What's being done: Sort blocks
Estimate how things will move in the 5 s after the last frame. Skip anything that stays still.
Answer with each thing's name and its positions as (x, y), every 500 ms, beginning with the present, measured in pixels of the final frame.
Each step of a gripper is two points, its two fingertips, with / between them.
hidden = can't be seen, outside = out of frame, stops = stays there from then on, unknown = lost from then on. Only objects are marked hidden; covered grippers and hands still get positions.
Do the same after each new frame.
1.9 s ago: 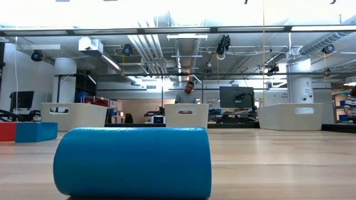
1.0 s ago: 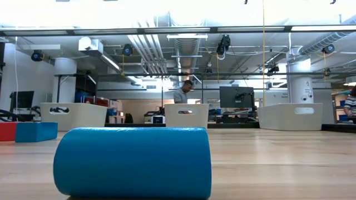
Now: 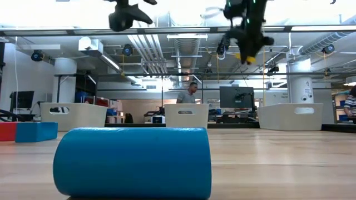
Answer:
long yellow block: (245, 58) (270, 81) hidden hidden hidden hidden hidden hidden hidden hidden hidden
left gripper: (152, 23)/(156, 3) (150, 27)/(155, 8) (148, 30)/(152, 12) (147, 30)/(151, 12) outside outside outside (110, 28)/(85, 30) (145, 51)/(124, 34) (166, 69)/(138, 36) (167, 114)/(111, 122)
right gripper: (243, 64)/(249, 63) (265, 87)/(272, 86) (273, 97)/(283, 95) (259, 78)/(270, 78) (248, 46)/(254, 51) (245, 23)/(248, 31) outside (273, 13)/(278, 0) (290, 12)/(300, 0) (293, 14)/(304, 0) (296, 23)/(307, 0)

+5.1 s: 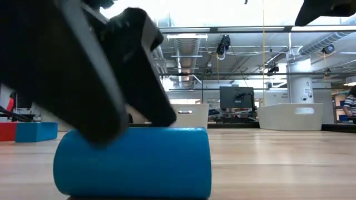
blue cylinder block: (133, 163) (133, 163) (116, 112) hidden hidden hidden hidden hidden (210, 49) (205, 64) (196, 89)
left gripper: (167, 124)/(104, 143) (155, 169)/(122, 199) (123, 121)/(92, 142) outside outside outside outside outside (158, 17)/(157, 0) outside outside
right gripper: (296, 25)/(308, 0) (297, 28)/(308, 2) (294, 27)/(306, 2) outside outside outside outside outside (204, 47)/(218, 53) (200, 63)/(212, 66) (192, 89)/(201, 88)

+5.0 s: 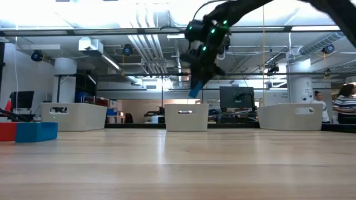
left gripper: outside outside (108, 14)/(110, 2) (81, 23)/(88, 13) (54, 31)/(55, 33) (38, 59)/(33, 57) (22, 87)/(11, 81) (17, 112)/(2, 109) (17, 127)/(1, 129) (17, 137)/(4, 142) (14, 133)/(7, 136)
right gripper: (192, 89)/(201, 88) (190, 94)/(198, 94) (194, 77)/(201, 78) (210, 34)/(215, 35) (227, 8)/(229, 9) (221, 14)/(224, 15) (216, 20)/(218, 22) (213, 23)/(216, 25) stops

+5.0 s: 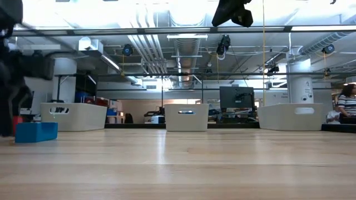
red block: (11, 126) (50, 58) (92, 60) (94, 81) (84, 98) hidden hidden hidden hidden hidden hidden
left gripper: (14, 133)/(7, 136) (46, 61)/(55, 62) (91, 63)/(101, 62) (89, 85)/(103, 84) (77, 101)/(93, 100) (84, 92)/(103, 92) (109, 70)/(121, 69) (116, 64)/(126, 59) (117, 63)/(128, 57) stops
right gripper: (212, 24)/(215, 26) (212, 24)/(215, 26) (210, 22)/(212, 25) (209, 22)/(212, 24) (210, 22)/(212, 25) (218, 25)/(220, 27) (245, 32)/(248, 34) outside outside outside outside

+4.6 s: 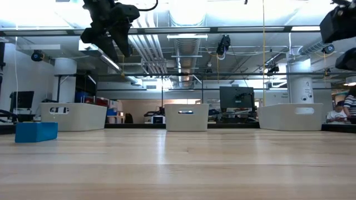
yellow cube block: hidden hidden hidden hidden (309, 85) (254, 79) (266, 82) (274, 87) hidden hidden hidden
left gripper: (117, 63)/(129, 57) (118, 63)/(129, 57) (119, 62)/(131, 56) (122, 60)/(134, 55) (124, 59)/(135, 54) (125, 59)/(136, 53) (125, 59)/(136, 53) (125, 59)/(137, 53) (125, 59)/(137, 51) (107, 64)/(123, 56) (62, 77)/(86, 71)
right gripper: outside outside outside outside (303, 86)/(317, 88) (246, 81)/(261, 79) (259, 85)/(272, 82) (267, 91)/(279, 89) (262, 92)/(272, 92) (252, 89)/(259, 91) (247, 84)/(251, 85)

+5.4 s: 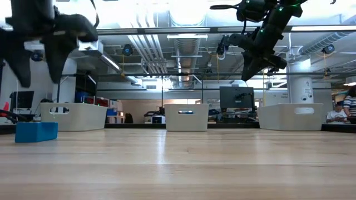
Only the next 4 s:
blue rectangular block: (36, 132) (36, 132) (36, 132) (36, 132) (40, 132) (97, 91) (152, 68) (172, 75) (180, 86)
left gripper: (26, 87)/(56, 83) (24, 122)/(57, 116) (22, 129)/(57, 127) (21, 136)/(58, 138) (33, 138)/(54, 140) (90, 96)/(108, 96) (147, 72)/(160, 69) (167, 77)/(179, 75) (176, 86)/(187, 86)
right gripper: (243, 79)/(245, 81) (243, 79)/(245, 81) (243, 79)/(245, 81) (243, 79)/(245, 81) (243, 79)/(245, 81) (243, 79)/(245, 81) (242, 73)/(245, 75) (241, 69)/(245, 71) (241, 67)/(245, 69)

